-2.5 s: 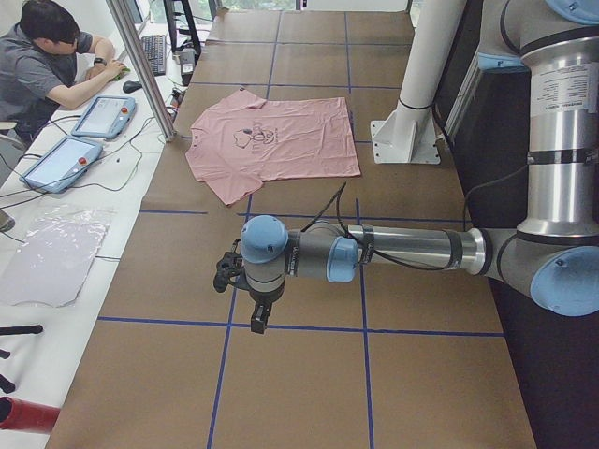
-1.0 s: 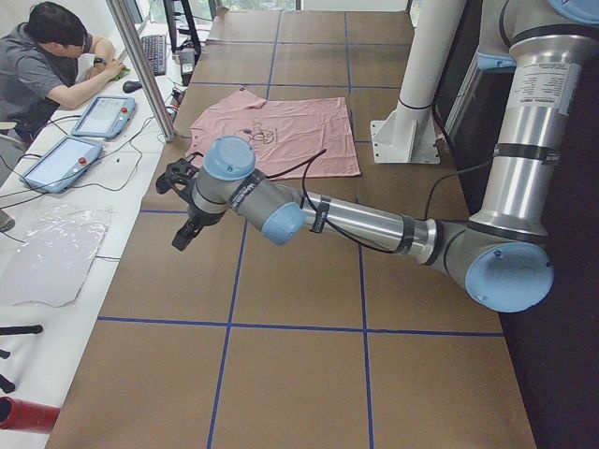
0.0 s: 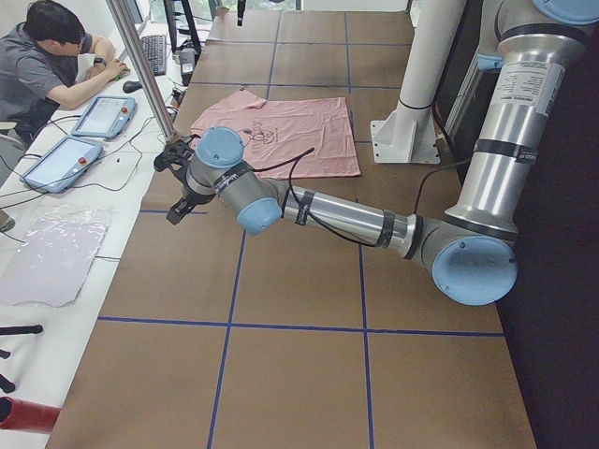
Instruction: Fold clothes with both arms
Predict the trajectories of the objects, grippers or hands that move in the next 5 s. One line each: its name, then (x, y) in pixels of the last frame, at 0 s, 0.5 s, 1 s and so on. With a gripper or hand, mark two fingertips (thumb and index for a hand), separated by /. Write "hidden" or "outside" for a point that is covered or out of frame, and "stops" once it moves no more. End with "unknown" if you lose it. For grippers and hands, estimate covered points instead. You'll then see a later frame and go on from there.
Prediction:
robot's right gripper: (241, 28)/(241, 22) (235, 58)/(237, 52) (238, 82)/(241, 76) (241, 90)/(243, 84) (239, 92)/(242, 87) (240, 93)/(242, 88) (240, 93)/(242, 88) (241, 93)/(242, 91) (241, 87)/(242, 87) (240, 95)/(240, 95) (235, 109)/(238, 104)

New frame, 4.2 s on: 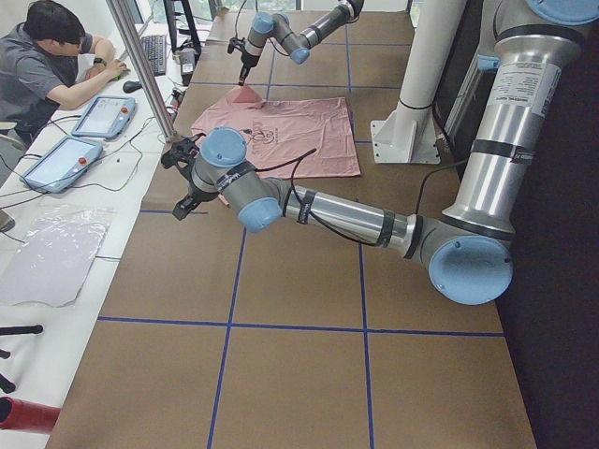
robot's left gripper: (183, 214)/(207, 194) (183, 214)/(207, 194) (184, 214)/(208, 193) (201, 199)/(219, 179) (221, 186)/(229, 168) (225, 199)/(228, 185) (225, 208)/(227, 196) (225, 208)/(227, 197) (226, 203)/(226, 201) (227, 189)/(228, 189) (233, 163)/(233, 163)
robot's right gripper: (241, 87)/(241, 86) (238, 102)/(238, 102) (233, 110)/(237, 101) (226, 91)/(230, 80) (238, 52)/(238, 46) (245, 39)/(244, 34) stops

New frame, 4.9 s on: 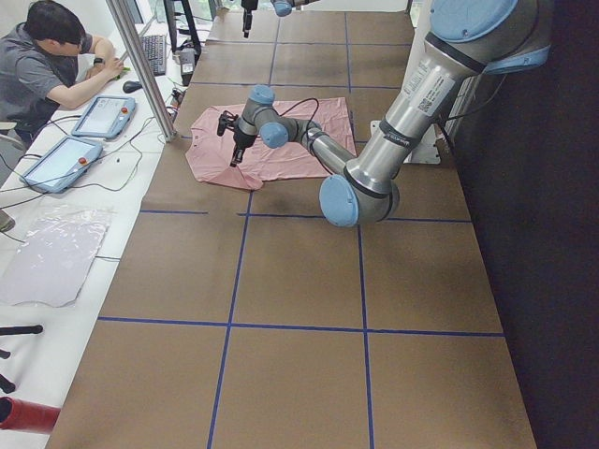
robot's left gripper: (232, 167)/(232, 167) (231, 155)/(231, 154) (233, 152)/(233, 148) (244, 141)/(247, 127) (277, 134)/(282, 117) (320, 142)/(322, 123) (354, 161)/(352, 147) (357, 171)/(355, 160) (357, 175)/(354, 165) (356, 177)/(354, 168) (356, 172)/(355, 171)
robot's right gripper: (247, 39)/(245, 34) (246, 39)/(245, 34) (246, 39)/(244, 34) (249, 46)/(249, 41) (281, 67)/(283, 62) (322, 80)/(324, 75) (334, 89)/(336, 84) stops

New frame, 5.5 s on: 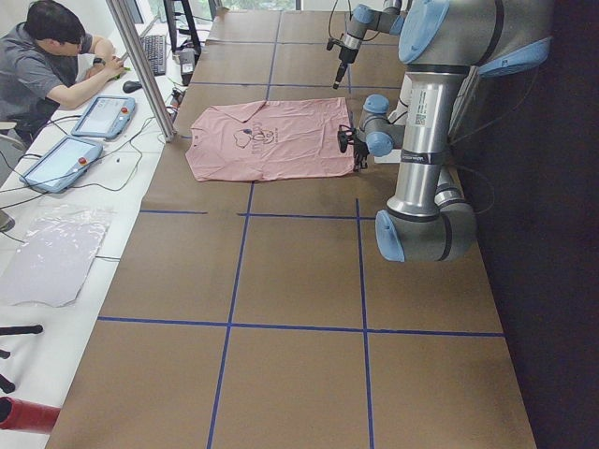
hand on the left: (118, 62)/(124, 62) (84, 45)/(89, 42) (71, 38)/(75, 33) (81, 43)/(85, 39) (99, 54)/(105, 53) (118, 65)/(126, 66) (123, 66)/(130, 68) stops
hand on the right: (87, 75)/(89, 82) (87, 76)/(89, 84) (87, 77)/(89, 85) (86, 76)/(87, 85) (84, 76)/(84, 84) (83, 75)/(81, 82) (93, 71)/(93, 77) (106, 66)/(109, 71) (119, 61)/(125, 66) stops
robot's left gripper: (355, 171)/(355, 171) (354, 170)/(354, 170) (352, 170)/(352, 170) (351, 171)/(351, 170) (350, 171)/(350, 170) (350, 170)/(350, 170) (350, 170)/(350, 170) (349, 166)/(349, 165) (354, 151)/(354, 150) (361, 127)/(361, 127) (361, 113)/(361, 113)
robot's right gripper: (335, 90)/(337, 85) (336, 93)/(338, 88) (338, 100)/(339, 95) (341, 102)/(342, 97) (341, 102)/(342, 97) (342, 103)/(343, 99) (342, 101)/(343, 100) (342, 99)/(342, 99) (345, 90)/(345, 90) (356, 71)/(356, 71) (364, 53)/(364, 53)

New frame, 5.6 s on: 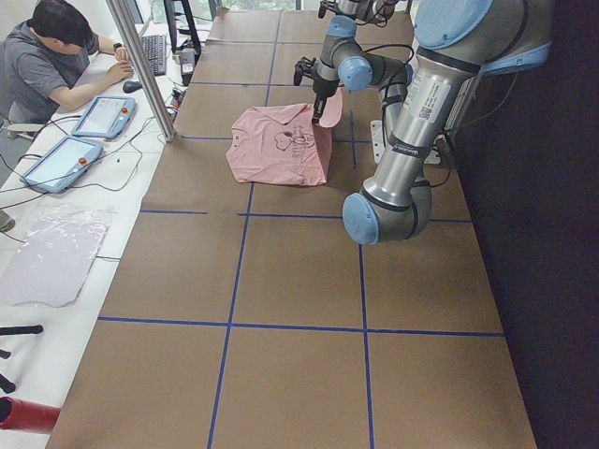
pink t-shirt: (285, 140) (280, 142) (275, 143) (271, 144) stops
robot's left gripper: (315, 123)/(315, 122) (282, 135)/(282, 134) (254, 151)/(254, 151) (230, 171)/(231, 169) (221, 178)/(232, 164) (255, 180)/(264, 163) (286, 186)/(290, 171) (293, 184)/(297, 170) (299, 186)/(303, 172) (302, 186)/(306, 175) (307, 179)/(308, 178)
robot's right gripper: (333, 60)/(333, 60) (296, 73)/(296, 73) (268, 85)/(268, 85) (243, 95)/(244, 94) (238, 97)/(242, 86) (244, 91)/(248, 80) stops

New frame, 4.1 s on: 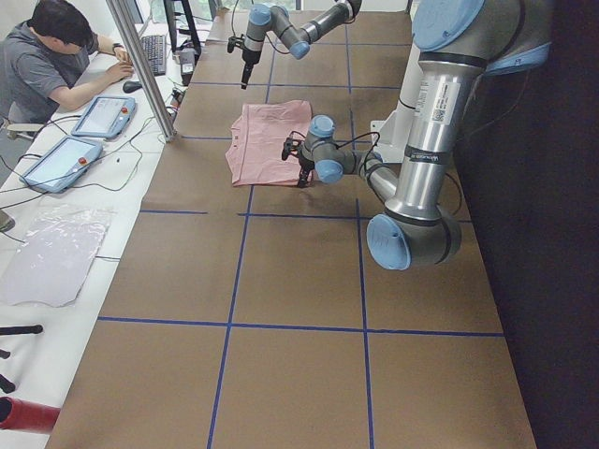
pink t-shirt: (271, 144) (271, 147) (271, 149) (271, 152) (261, 158) (247, 165) (241, 168) stops
robot's left gripper: (299, 186)/(303, 173) (303, 185)/(306, 177) (308, 179)/(308, 178) (299, 189)/(299, 189) (250, 198)/(250, 198) (202, 197)/(202, 197) (183, 202)/(186, 199) (183, 201)/(199, 187) (184, 199)/(201, 184) stops
robot's right gripper: (244, 90)/(248, 79) (244, 90)/(248, 79) (244, 90)/(248, 79) (245, 90)/(248, 79) (245, 90)/(248, 80) (245, 90)/(248, 80) (246, 94)/(250, 83) (252, 114)/(258, 106) (260, 130)/(265, 123) (260, 134)/(265, 127) (260, 136)/(265, 130)

